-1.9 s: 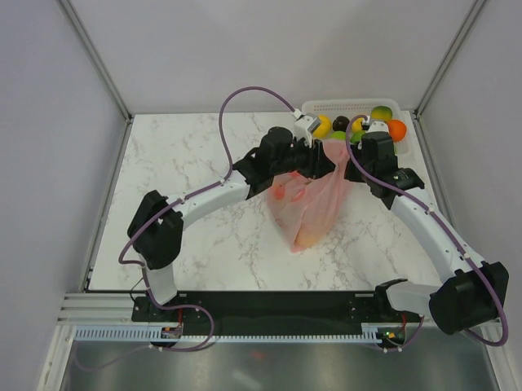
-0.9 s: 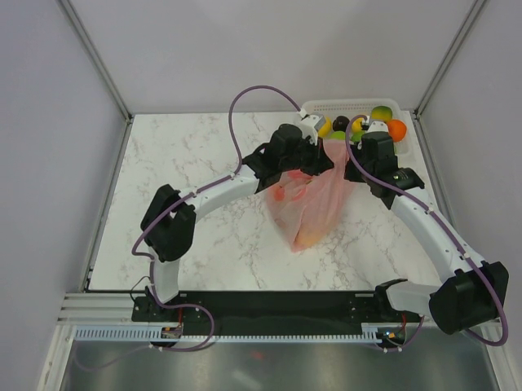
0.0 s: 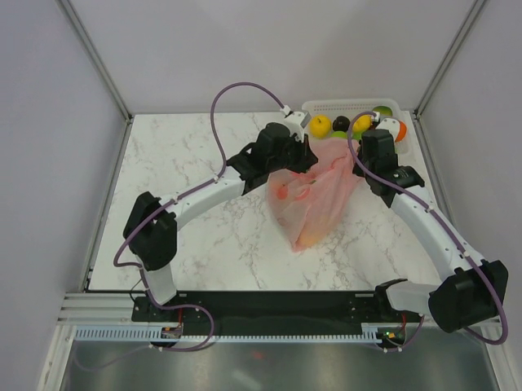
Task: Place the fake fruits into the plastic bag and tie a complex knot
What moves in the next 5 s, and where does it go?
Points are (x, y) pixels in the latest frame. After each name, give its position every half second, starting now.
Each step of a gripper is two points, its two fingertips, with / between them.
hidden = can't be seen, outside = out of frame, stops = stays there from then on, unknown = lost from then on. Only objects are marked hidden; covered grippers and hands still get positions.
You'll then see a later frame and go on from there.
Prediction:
robot's left gripper: (317, 160)/(317, 160) (312, 159)/(320, 162) (320, 158)/(329, 162) (315, 161)/(323, 163) (323, 162)/(331, 166) (301, 148)/(311, 151) (298, 164)/(306, 166) (304, 169)/(313, 172) (313, 168)/(322, 173) (317, 166)/(320, 168) (318, 164)/(318, 164)
robot's right gripper: (362, 162)/(362, 162) (363, 161)/(363, 161) (352, 162)/(352, 162) (342, 161)/(342, 161) stops

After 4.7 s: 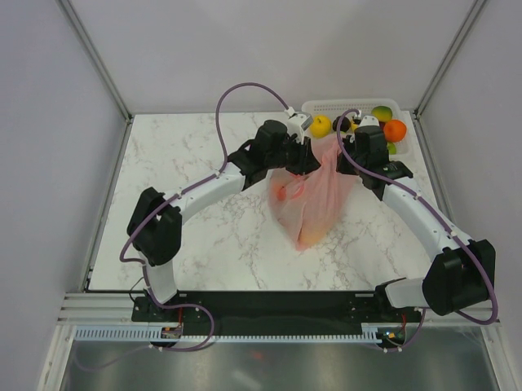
robot's left gripper: (317, 165)/(320, 166) (314, 163)/(314, 163) (306, 159)/(306, 159) (302, 159)/(310, 162) (305, 170)/(316, 177) (319, 167)/(330, 175) (320, 163)/(321, 164) (315, 157)/(315, 157) (316, 155)/(316, 155) (310, 161)/(310, 161) (305, 161)/(305, 161)
robot's right gripper: (338, 161)/(338, 161) (339, 161)/(339, 161) (343, 159)/(343, 159) (347, 159)/(347, 159) (345, 159)/(345, 159) (340, 160)/(340, 160) (340, 159)/(340, 159) (341, 158)/(341, 158) (346, 155)/(346, 155) (327, 158)/(327, 158) (328, 152)/(329, 152)

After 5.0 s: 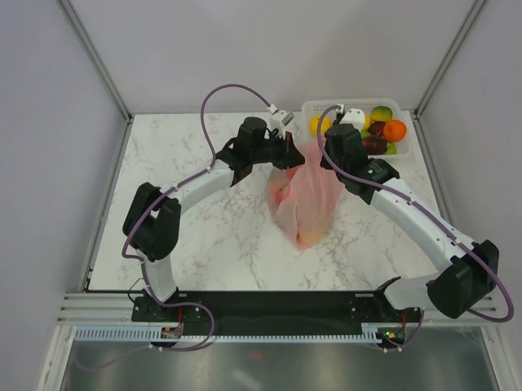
pink plastic bag with peach print: (305, 194) (308, 190) (309, 189) (312, 187) (315, 186) (313, 190) (309, 200) (309, 211) (313, 222) (319, 226) (324, 228)
robot's left gripper: (305, 161)/(305, 161) (309, 160)/(309, 160) (311, 161)/(311, 161) (316, 160)/(316, 160) (319, 164)/(319, 164) (301, 162)/(316, 173) (209, 139)/(238, 141) (243, 148)/(269, 150) (265, 148)/(286, 155) (290, 160)/(308, 179) (311, 173)/(330, 196)
robot's right gripper: (328, 152)/(329, 152) (341, 147)/(347, 148) (340, 153)/(350, 155) (330, 146)/(350, 148) (325, 142)/(344, 142) (324, 130)/(324, 130) (302, 142)/(302, 142) (301, 169)/(301, 169) (317, 189)/(317, 189) (354, 188)/(354, 188) (363, 191)/(363, 191)

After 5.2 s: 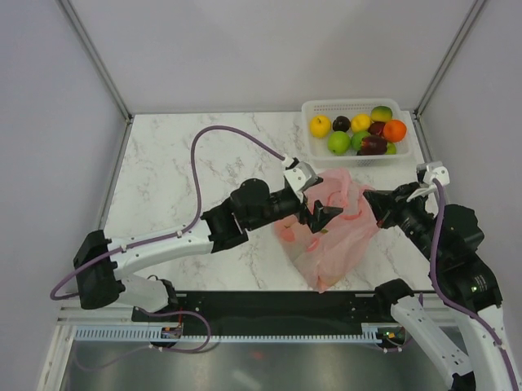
pink plastic bag with peach print: (326, 230) (327, 230) (328, 230) (328, 230) (328, 231) (321, 224) (311, 214) (275, 200) (274, 211) stops
robot's left gripper: (324, 180)/(342, 207) (334, 175)/(353, 198) (325, 178)/(346, 200) (324, 184)/(344, 206) (341, 193)/(357, 212) (346, 200)/(346, 200) (268, 140)/(268, 140) (206, 137)/(206, 137) (216, 151)/(216, 151) stops
robot's right gripper: (366, 190)/(366, 190) (363, 184)/(363, 184) (363, 182)/(363, 182) (363, 181)/(363, 181) (364, 181)/(364, 181) (365, 181)/(365, 181) (356, 168)/(356, 168) (324, 156)/(324, 156) (307, 163)/(316, 153) (325, 159)/(338, 149) (297, 181)/(313, 176)

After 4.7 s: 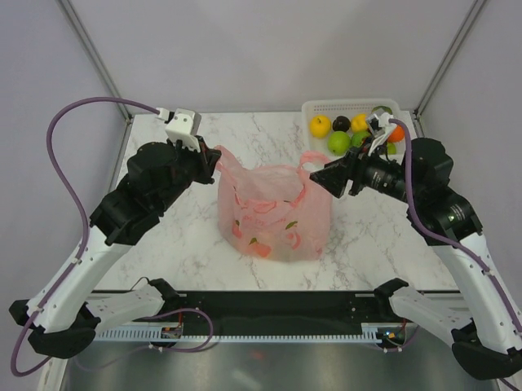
pink plastic bag with peach print: (274, 211) (274, 211) (273, 211) (273, 211) (273, 211) (252, 180) (239, 153) (243, 156) (246, 159) stops
robot's left gripper: (219, 151)/(219, 151) (219, 151)/(219, 151) (219, 151)/(219, 151) (219, 150)/(219, 150) (218, 150)/(218, 150) (205, 109)/(205, 109) (165, 102)/(165, 102) (164, 105)/(176, 104) (195, 61)/(217, 74) (268, 89)/(279, 103) (286, 100)/(291, 113)
robot's right gripper: (311, 174)/(325, 166) (284, 177)/(304, 174) (277, 166)/(302, 165) (286, 157)/(313, 157) (291, 161)/(304, 160) (281, 135)/(281, 135) (286, 120)/(286, 120) (278, 122)/(278, 122) (289, 125)/(289, 125) (292, 128)/(292, 128) (296, 127)/(296, 127)

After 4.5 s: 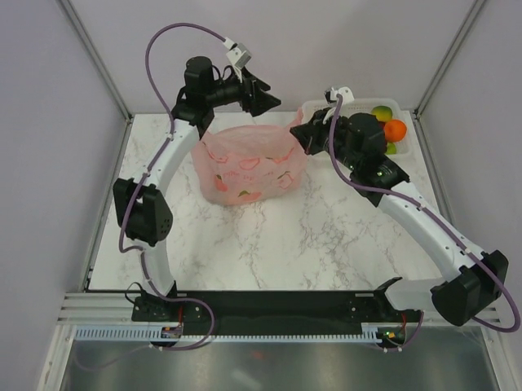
robot's left gripper: (269, 88)/(280, 101) (288, 103)/(292, 116) (303, 136)/(299, 147) (301, 139)/(296, 150) (304, 137)/(299, 148) (303, 139)/(301, 150) (306, 138)/(307, 150) (306, 142)/(306, 142) (306, 142)/(306, 142) (307, 141)/(307, 142) (307, 133)/(308, 147)
robot's right gripper: (293, 129)/(293, 129) (296, 127)/(296, 127) (302, 128)/(302, 128) (304, 128)/(304, 128) (301, 130)/(301, 130) (298, 122)/(298, 122) (294, 119)/(294, 119) (297, 122)/(310, 117) (312, 144)/(328, 137) (309, 147)/(313, 144) (307, 148)/(307, 148)

